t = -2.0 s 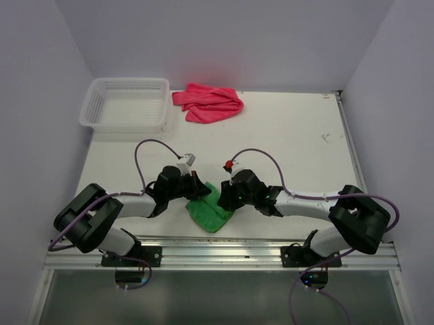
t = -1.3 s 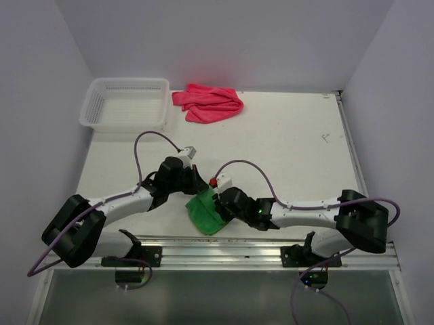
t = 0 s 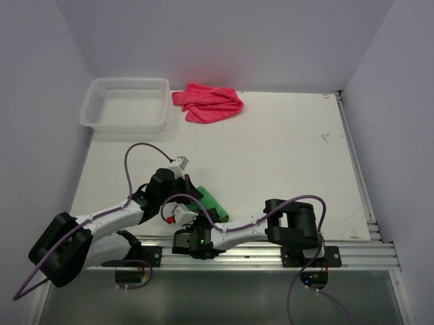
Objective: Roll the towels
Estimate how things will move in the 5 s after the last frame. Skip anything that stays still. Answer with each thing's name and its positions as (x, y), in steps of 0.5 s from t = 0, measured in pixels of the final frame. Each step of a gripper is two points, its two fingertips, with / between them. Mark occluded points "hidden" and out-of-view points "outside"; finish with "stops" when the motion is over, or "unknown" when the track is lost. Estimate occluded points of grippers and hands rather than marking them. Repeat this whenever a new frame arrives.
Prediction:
robot's left gripper: (203, 195)/(203, 195) (202, 196)/(202, 196) (201, 197)/(201, 197) (199, 199)/(199, 199) (197, 197)/(197, 197) (192, 191)/(198, 191) (190, 192)/(197, 191) (194, 193)/(200, 192) (197, 197)/(201, 197) stops
robot's right gripper: (211, 212)/(213, 209) (208, 216)/(215, 208) (210, 207)/(222, 199) (208, 212)/(218, 207) (208, 214)/(213, 210) (207, 215)/(212, 211) (203, 220)/(207, 215) (202, 220)/(207, 214) (202, 221)/(208, 214) (199, 225)/(210, 214) (207, 219)/(221, 209)

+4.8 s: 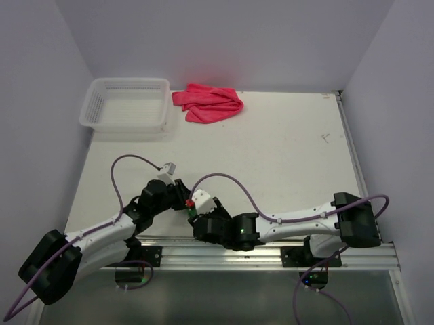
green towel: (203, 215) (203, 215) (201, 215) (198, 215) (198, 212) (195, 212) (193, 212) (192, 211) (191, 207) (184, 179) (167, 148)
robot's left gripper: (195, 198)/(199, 197) (194, 198)/(198, 198) (193, 199)/(197, 199) (185, 198)/(195, 195) (172, 199)/(190, 193) (174, 209)/(193, 202) (178, 215)/(193, 209) (186, 213)/(194, 210) (186, 211)/(193, 208) (177, 182)/(186, 180) (140, 89)/(149, 86)
robot's right gripper: (201, 225)/(213, 213) (206, 221)/(219, 213) (206, 225)/(215, 220) (198, 230)/(204, 225) (199, 223)/(205, 219) (194, 225)/(200, 221) (188, 226)/(193, 222) (187, 226)/(196, 220) (195, 226)/(209, 218) (212, 220)/(229, 213) (227, 202)/(243, 196)

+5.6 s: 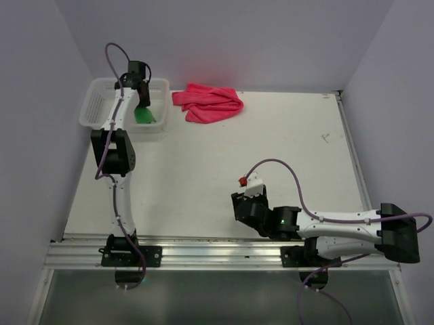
red towel: (209, 103) (209, 103) (209, 103) (209, 103) (209, 103) (209, 103) (209, 103) (209, 103) (210, 105) (224, 141) (229, 176)
robot's left gripper: (136, 106)/(144, 105) (145, 115)/(153, 115) (145, 119)/(161, 117) (140, 117)/(159, 112) (138, 102)/(157, 96) (148, 93)/(171, 91) (159, 141)/(181, 143) (156, 140)/(178, 143) (157, 141)/(179, 144) (161, 144)/(183, 147) (176, 171)/(195, 172)
robot's right gripper: (235, 203)/(251, 198) (232, 206)/(247, 200) (231, 207)/(245, 202) (229, 208)/(244, 202) (228, 208)/(242, 203) (225, 159)/(236, 159) (223, 135)/(231, 136) (224, 111)/(234, 115) (230, 114)/(230, 114) (245, 157)/(245, 157) (238, 196)/(246, 197)

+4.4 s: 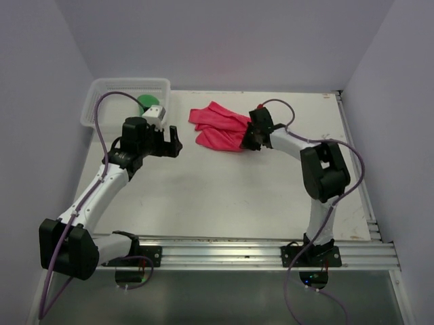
red towel: (222, 128) (229, 175) (230, 177) (231, 178) (229, 178) (228, 180) (226, 183) (224, 185) (223, 172) (221, 153) (220, 147)
robot's left gripper: (160, 142)/(181, 146) (173, 161)/(193, 163) (183, 187)/(198, 186) (204, 180)/(207, 180) (196, 180)/(196, 180) (188, 199)/(188, 199) (190, 197)/(190, 197) (192, 198)/(192, 198) (194, 196)/(194, 196) (167, 145)/(167, 145) (138, 137)/(138, 137)
robot's right gripper: (241, 147)/(241, 147) (237, 199)/(243, 199) (242, 182)/(253, 183) (245, 186)/(257, 185) (247, 177)/(257, 176) (225, 159)/(232, 157) (210, 157)/(217, 155) (214, 157)/(216, 156) (227, 144)/(228, 144) (280, 138)/(280, 138) (306, 126)/(306, 126)

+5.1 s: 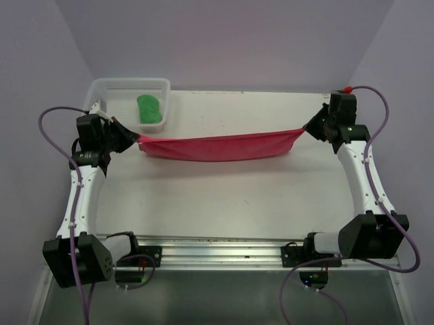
red towel: (220, 147) (217, 135) (217, 152) (219, 172) (221, 177) (221, 173) (220, 170) (220, 167) stops
robot's left gripper: (138, 136)/(138, 136) (135, 120)/(135, 120) (141, 156)/(141, 156) (143, 180)/(143, 180) (148, 194)/(148, 194) (148, 175)/(148, 175) (149, 161)/(149, 161) (151, 154)/(151, 154) (151, 151)/(151, 151) stops
robot's right gripper: (306, 127)/(306, 127) (304, 108)/(304, 108) (302, 139)/(302, 139) (300, 182)/(300, 182) (299, 192)/(299, 192) (298, 180)/(298, 180) (296, 169)/(296, 169) (295, 160)/(295, 160) (294, 159)/(294, 159) stops

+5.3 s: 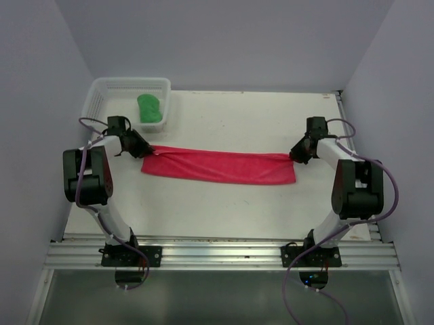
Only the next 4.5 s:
robot's left gripper: (152, 152)/(155, 149) (150, 152)/(156, 145) (146, 157)/(158, 144) (140, 163)/(156, 151) (136, 168)/(153, 158) (143, 167)/(150, 163) (140, 169)/(150, 165) (144, 170)/(150, 167) (146, 170)/(146, 170) (145, 171)/(145, 171)
robot's right gripper: (291, 157)/(292, 158) (290, 155)/(293, 158) (288, 147)/(293, 152) (288, 148)/(293, 152) (275, 161)/(275, 161) (270, 169)/(270, 169) (268, 170)/(268, 170) (266, 168)/(266, 168) stops

